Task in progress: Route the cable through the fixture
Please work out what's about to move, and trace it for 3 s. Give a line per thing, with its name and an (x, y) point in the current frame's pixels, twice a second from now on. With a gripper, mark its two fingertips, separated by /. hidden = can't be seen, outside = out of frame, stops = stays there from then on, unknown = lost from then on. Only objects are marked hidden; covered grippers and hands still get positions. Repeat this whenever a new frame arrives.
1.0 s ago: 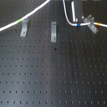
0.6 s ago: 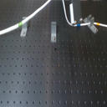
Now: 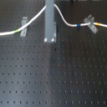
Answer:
white cable with colored bands: (52, 20) (53, 22) (53, 24) (53, 25) stops
robot gripper: (52, 7)/(52, 4) (51, 12)/(51, 9) (49, 17)/(49, 14) (49, 20)/(50, 17) (49, 22)/(49, 19) (47, 22)/(48, 19) (47, 23)/(47, 20)

